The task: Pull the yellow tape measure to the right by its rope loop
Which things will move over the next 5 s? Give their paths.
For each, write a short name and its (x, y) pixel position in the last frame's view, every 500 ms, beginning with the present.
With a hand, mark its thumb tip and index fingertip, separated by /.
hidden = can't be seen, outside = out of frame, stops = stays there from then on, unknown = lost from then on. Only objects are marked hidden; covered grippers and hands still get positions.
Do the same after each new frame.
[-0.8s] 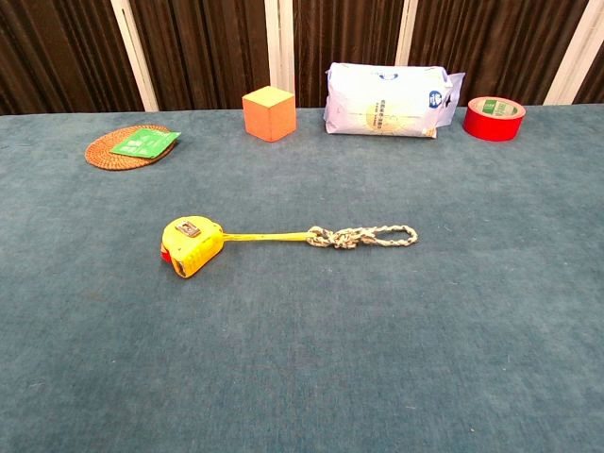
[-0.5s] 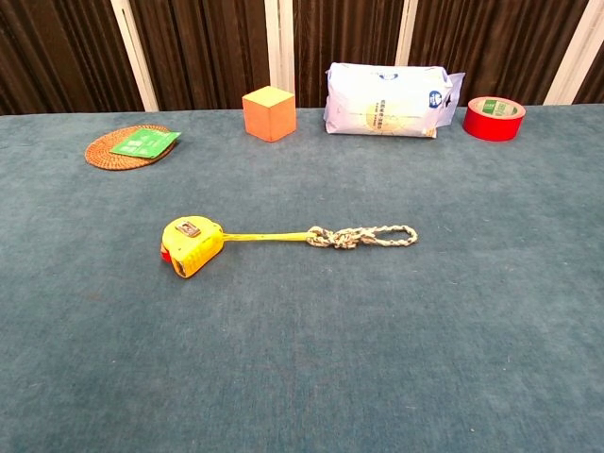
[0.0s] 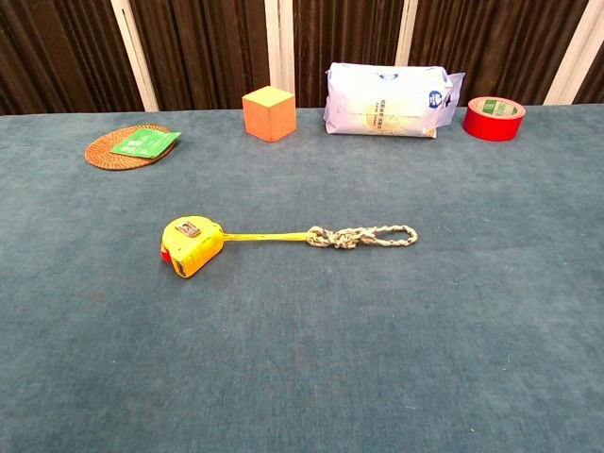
yellow tape measure: (193, 244) (193, 244) (193, 244) (193, 244) (193, 244) (193, 244) (193, 244) (193, 244) (193, 244) (218, 243) (254, 241)
knotted rope loop: (360, 237) (360, 237) (360, 237) (360, 237) (360, 237) (360, 237) (360, 237) (362, 238) (362, 236) (388, 221) (424, 203)
white and black robot hand: outside (602, 220)/(557, 157) (467, 215)/(442, 178) (414, 234)/(397, 209) (410, 241)/(400, 223) (410, 243)/(407, 232) (412, 248)/(410, 238) (413, 249)/(414, 243) (413, 242)/(415, 237) (440, 219)/(443, 215) (476, 195)/(480, 190)

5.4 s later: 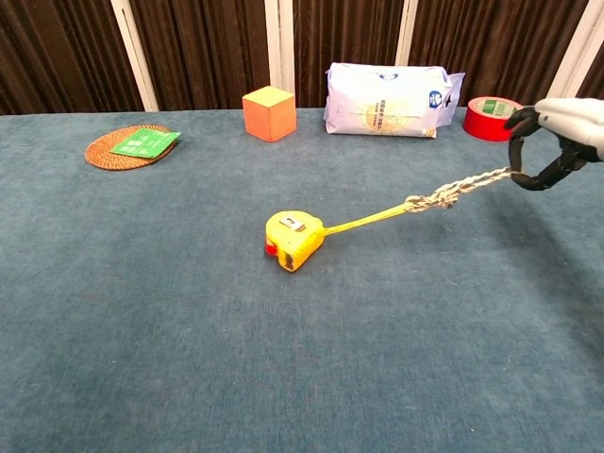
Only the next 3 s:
yellow tape measure: (295, 239) (351, 234) (409, 226) (475, 217) (522, 212) (533, 210) (533, 210)
knotted rope loop: (461, 190) (508, 174) (559, 160) hidden hidden hidden hidden
white and black robot hand: (513, 176)/(517, 172) (551, 160)/(555, 155) outside outside outside outside outside

